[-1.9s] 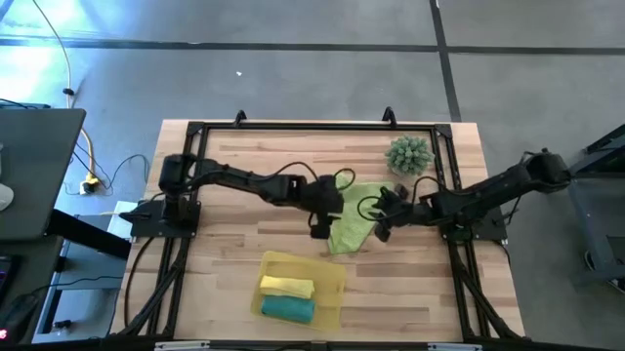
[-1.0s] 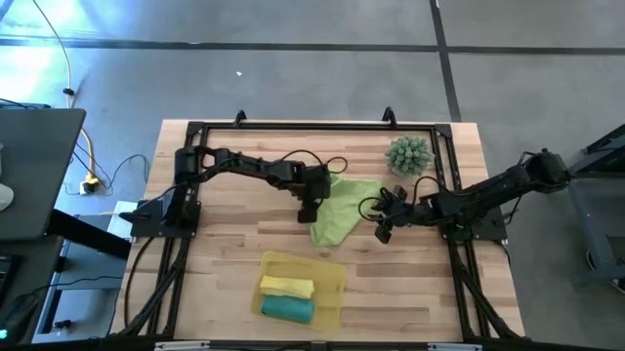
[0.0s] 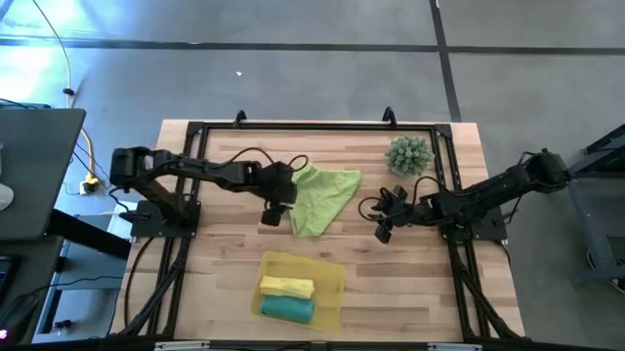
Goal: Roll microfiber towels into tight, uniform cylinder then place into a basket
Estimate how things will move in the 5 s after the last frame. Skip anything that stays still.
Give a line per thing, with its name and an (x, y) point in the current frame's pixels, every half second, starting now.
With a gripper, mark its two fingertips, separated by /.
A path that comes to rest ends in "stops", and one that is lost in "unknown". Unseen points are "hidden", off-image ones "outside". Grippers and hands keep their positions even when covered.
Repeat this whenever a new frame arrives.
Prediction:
light green microfiber towel: (321, 196) (321, 196) (321, 196) (323, 192) (326, 190) (327, 185) (325, 180) (323, 176) (307, 161) (307, 164) (317, 177)
robot's left gripper: (296, 198)/(294, 208) (298, 213)/(291, 220) (306, 218)/(299, 225) (304, 222)/(301, 225) (313, 205)/(313, 205) (319, 173)/(319, 173) (312, 169)/(312, 169) (315, 168)/(315, 168) (302, 120)/(302, 120) (310, 139)/(310, 139) (307, 151)/(307, 151)
robot's right gripper: (367, 215)/(370, 209) (367, 215)/(369, 209) (367, 215)/(370, 209) (367, 222)/(369, 216) (360, 211)/(363, 206) (333, 205)/(335, 198) (330, 192)/(333, 186) (344, 159)/(349, 154) (336, 175)/(341, 169) (313, 207)/(316, 200) (327, 207)/(329, 200)

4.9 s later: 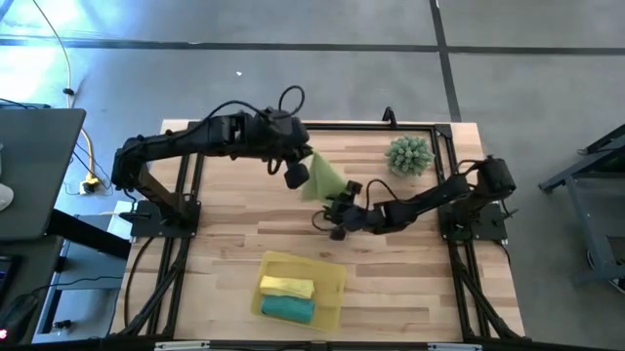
robot's left gripper: (314, 149)/(314, 149) (303, 170)/(303, 170) (301, 152)/(301, 152) (300, 161)/(300, 161) (299, 159)/(299, 159) (287, 156)/(287, 156) stops
robot's right gripper: (323, 205)/(325, 198) (328, 192)/(330, 185) (316, 215)/(317, 207) (322, 194)/(324, 187) (319, 169)/(322, 163) (313, 185)/(315, 178) (306, 194)/(310, 186) (310, 188)/(316, 178) (332, 180)/(335, 174) (338, 184)/(340, 178) (331, 194)/(335, 189)

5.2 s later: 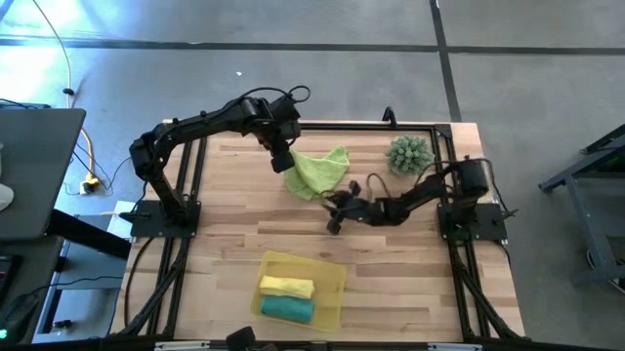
light green microfiber towel: (314, 172) (314, 172) (313, 171) (312, 170) (311, 166) (320, 176) (318, 154) (324, 158) (329, 163) (322, 161) (315, 127)
robot's left gripper: (286, 151)/(286, 151) (286, 152)/(286, 152) (286, 152)/(286, 152) (283, 158)/(283, 158) (275, 143)/(275, 143) (279, 152)/(279, 152) (273, 132)/(273, 132) (273, 122)/(273, 122) (277, 136)/(277, 136) (274, 129)/(274, 129) (272, 96)/(272, 96)
robot's right gripper: (321, 203)/(324, 198) (321, 193)/(328, 182) (330, 184)/(334, 180) (334, 176)/(334, 175) (352, 160)/(352, 160) (352, 162)/(352, 162) (360, 137)/(360, 137) (362, 128)/(362, 128) (357, 151)/(357, 151) (358, 137)/(358, 137) (361, 98)/(361, 98)

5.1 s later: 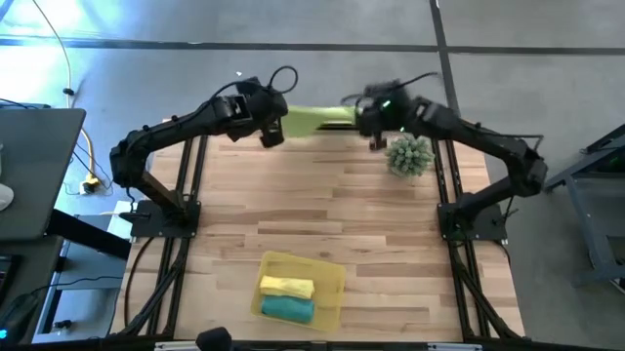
light green microfiber towel: (313, 118) (315, 171) (318, 184) (320, 186) (319, 184) (318, 182) (318, 180) stops
robot's left gripper: (271, 105)/(271, 105) (272, 181)/(272, 181) (279, 193)/(279, 193) (281, 179)/(281, 179) (283, 171)/(283, 171) (290, 160)/(290, 160) (292, 157)/(292, 157) stops
robot's right gripper: (356, 115)/(356, 115) (348, 201)/(348, 201) (345, 220)/(345, 220) (348, 203)/(348, 203) (349, 191)/(349, 191) (352, 175)/(352, 175) (351, 168)/(351, 168) (353, 166)/(353, 166) (354, 162)/(354, 162) (354, 162)/(353, 159) (351, 166)/(352, 162)

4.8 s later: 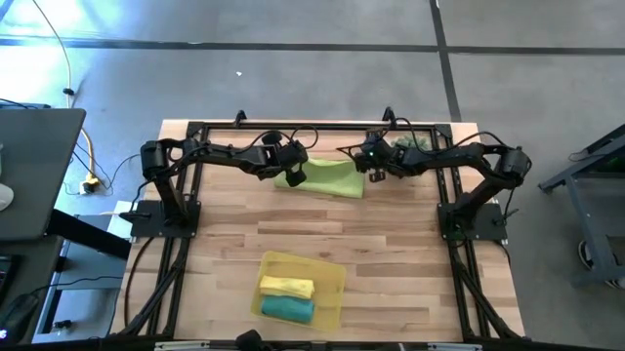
light green microfiber towel: (319, 175) (319, 175) (319, 175) (319, 174) (321, 180) (323, 187) (321, 188) (324, 189) (332, 195) stops
robot's left gripper: (293, 153)/(293, 153) (292, 153)/(292, 153) (290, 151)/(291, 153) (291, 164)/(296, 171) (290, 186)/(294, 191) (308, 197)/(311, 203) (296, 185)/(298, 192) (291, 205)/(293, 211) (312, 218)/(312, 225) (314, 199)/(313, 206) (313, 217)/(312, 224)
robot's right gripper: (363, 152)/(363, 146) (347, 175)/(348, 171) (347, 173)/(348, 169) (347, 174)/(348, 170) (347, 164)/(348, 161) (348, 153)/(350, 150) (350, 176)/(353, 174) (350, 168)/(352, 165) (344, 155)/(346, 152) (346, 179)/(349, 176) (346, 166)/(348, 163)

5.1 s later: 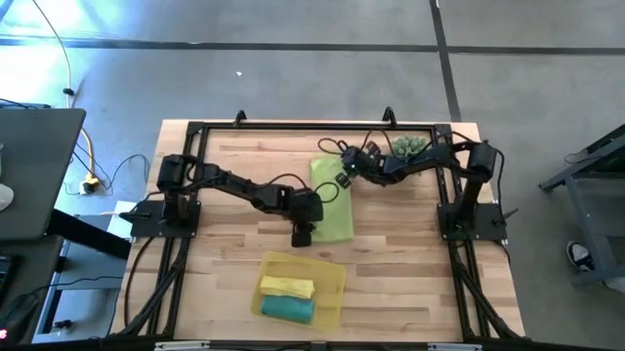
light green microfiber towel: (332, 199) (332, 200) (333, 202) (333, 202) (333, 202) (333, 202) (333, 202) (333, 202) (332, 194) (329, 182) (329, 175)
robot's left gripper: (315, 220)/(315, 227) (321, 211)/(320, 218) (311, 208)/(310, 215) (308, 207)/(308, 215) (312, 204)/(312, 212) (309, 210)/(308, 221) (305, 215)/(301, 224) (314, 204)/(309, 212) (322, 193)/(323, 204) (317, 193)/(319, 204) (307, 195)/(306, 206)
robot's right gripper: (344, 161)/(347, 158) (348, 185)/(350, 181) (371, 210)/(371, 205) (366, 209)/(367, 205) (364, 222)/(362, 216) (365, 229)/(361, 217) (369, 226)/(364, 216) (362, 216)/(358, 205) (340, 192)/(342, 182) (333, 177)/(336, 168) (336, 177)/(338, 167)

